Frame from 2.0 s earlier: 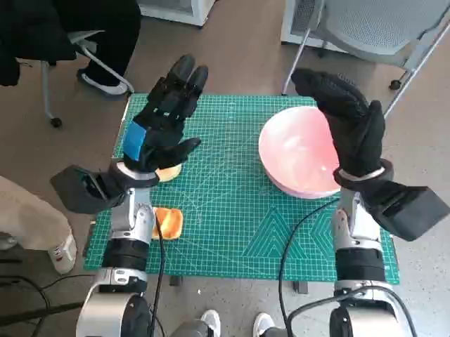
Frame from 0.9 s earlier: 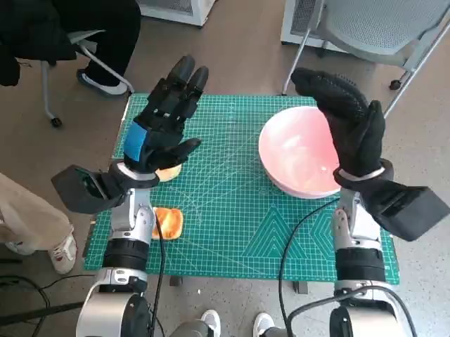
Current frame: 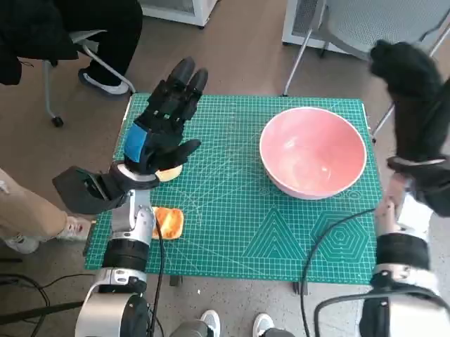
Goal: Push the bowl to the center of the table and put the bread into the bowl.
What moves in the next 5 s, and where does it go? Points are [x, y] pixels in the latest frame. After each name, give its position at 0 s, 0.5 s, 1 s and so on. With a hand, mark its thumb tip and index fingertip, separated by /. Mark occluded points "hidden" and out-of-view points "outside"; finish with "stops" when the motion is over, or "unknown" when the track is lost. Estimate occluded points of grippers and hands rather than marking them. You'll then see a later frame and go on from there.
pink bowl: [311, 152] [311, 152] [311, 152] [311, 152] [311, 152] [311, 152] [311, 152] [308, 153] [299, 153] [289, 154] [273, 156]
hand on the left: [199, 143]/[204, 71] [197, 143]/[202, 70] [193, 141]/[196, 69] [188, 142]/[192, 69] [182, 143]/[186, 70] [176, 144]/[179, 71] stops
hand on the right: [449, 81]/[376, 48] [449, 81]/[402, 48] [449, 86]/[410, 66] [449, 92]/[408, 81] [447, 101]/[406, 96] [444, 111]/[405, 106] [435, 115]/[396, 110] [418, 118]/[381, 114] [403, 116]/[367, 114] [388, 114]/[354, 113] [370, 112]/[338, 111]

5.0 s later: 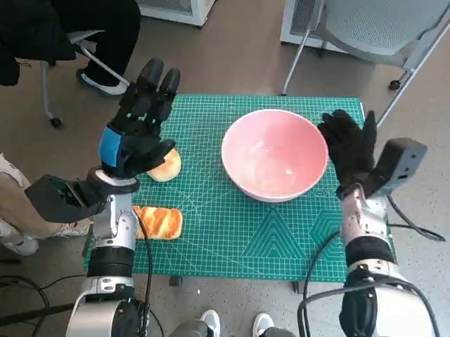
pink bowl: [274, 156] [262, 158] [257, 159] stops
hand on the left: [174, 143]/[176, 70] [173, 142]/[174, 69] [173, 141]/[173, 68] [174, 141]/[174, 69] [173, 144]/[173, 74] [180, 145]/[181, 75] [186, 146]/[188, 77] [183, 150]/[183, 77] [155, 206]/[163, 115] [128, 247]/[156, 157] [132, 257]/[162, 177]
hand on the right: [371, 112]/[339, 111] [352, 111]/[321, 112] [345, 108]/[315, 110] [342, 108]/[311, 110] [364, 94]/[330, 92] [365, 91]/[310, 78] [364, 88]/[292, 67] [364, 87]/[292, 66] [366, 86]/[295, 64] [360, 87]/[289, 67] [360, 88]/[288, 69]

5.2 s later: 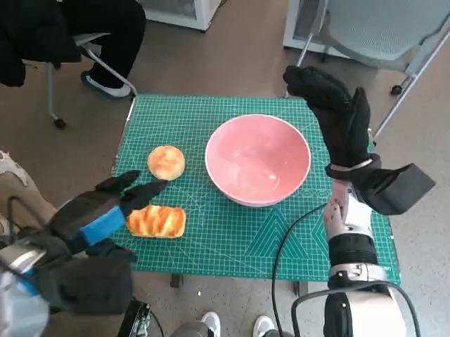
long ridged bread: [153, 223] [153, 223] [153, 223] [153, 223] [153, 223] [153, 221] [154, 216] [154, 211] [153, 211] [151, 211] [150, 204]
hand on the left: [136, 258]/[167, 183] [142, 250]/[174, 181] [147, 244]/[181, 181] [149, 244]/[182, 185] [152, 244]/[183, 188] [154, 242]/[184, 190] [156, 236]/[184, 190] [158, 230]/[184, 190] [156, 230]/[183, 194] [154, 230]/[182, 198] [151, 224]/[183, 192]
hand on the right: [360, 89]/[288, 70] [368, 91]/[295, 72] [374, 92]/[300, 74] [376, 93]/[301, 74] [377, 93]/[303, 74] [378, 93]/[304, 75] [379, 93]/[303, 75] stops

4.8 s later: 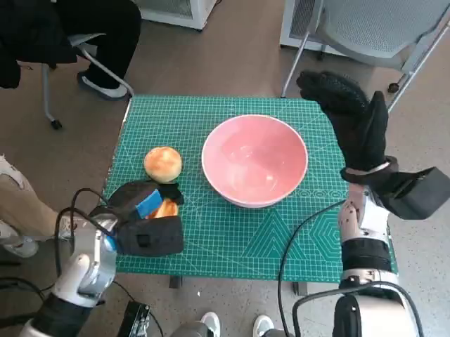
long ridged bread: [150, 211] [149, 193] [155, 169] [176, 149] [205, 136] [234, 122] [247, 121] [247, 128] [245, 166] [248, 175] [261, 166]
hand on the left: [153, 230]/[181, 201] [150, 216]/[184, 180] [161, 195]/[194, 153] [186, 176]/[218, 135] [216, 162]/[246, 126] [245, 148]/[275, 116] [256, 143]/[287, 111] [256, 144]/[288, 109] [255, 145]/[289, 98] [248, 143]/[287, 89] [210, 145]/[255, 71]
hand on the right: [378, 93]/[302, 75] [372, 95]/[298, 78] [368, 95]/[294, 79] [371, 96]/[297, 79] [378, 99]/[304, 80] [385, 102]/[311, 80] [388, 103]/[314, 80] [389, 101]/[314, 79] [388, 101]/[313, 79] [385, 102]/[311, 80] [383, 102]/[308, 80]

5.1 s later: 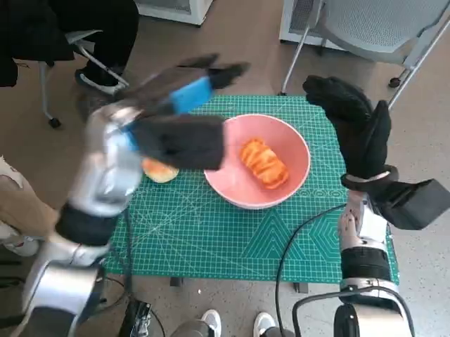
hand on the left: [200, 145]/[247, 67] [171, 166]/[190, 84] [166, 178]/[184, 97] [163, 181]/[186, 110] [165, 177]/[187, 117] [167, 175]/[181, 124] [169, 177]/[178, 127] [169, 180]/[177, 132] [169, 184]/[176, 137] [171, 186]/[179, 139] [172, 186]/[181, 139]
hand on the right: [382, 102]/[308, 80] [381, 101]/[307, 80] [367, 102]/[295, 84] [371, 102]/[299, 84] [377, 100]/[302, 83] [382, 99]/[306, 81] [383, 99]/[307, 81] [384, 100]/[308, 82] [384, 101]/[309, 83] [387, 101]/[311, 83] [388, 102]/[312, 83]

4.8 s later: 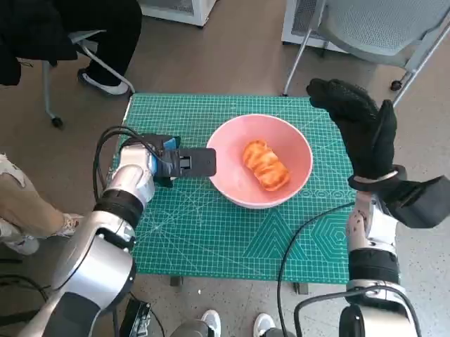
round bread bun: [164, 164] hidden hidden hidden hidden hidden [169, 112] [176, 102] [204, 105] [243, 115] [248, 118]
hand on the left: [172, 186]/[180, 139] [174, 185]/[183, 140] [171, 176]/[181, 140] [169, 174]/[179, 141] [167, 173]/[177, 143] [169, 155]/[179, 126] [174, 133]/[189, 103] [179, 127]/[200, 93] [206, 131]/[228, 97] [245, 142]/[268, 109] [250, 144]/[274, 114]
hand on the right: [387, 101]/[311, 83] [388, 103]/[313, 84] [388, 103]/[312, 84] [386, 103]/[311, 85] [384, 104]/[310, 86] [383, 102]/[308, 84] [379, 100]/[305, 83] [376, 99]/[303, 82] [377, 98]/[303, 81] [381, 100]/[305, 81] [390, 103]/[315, 82]

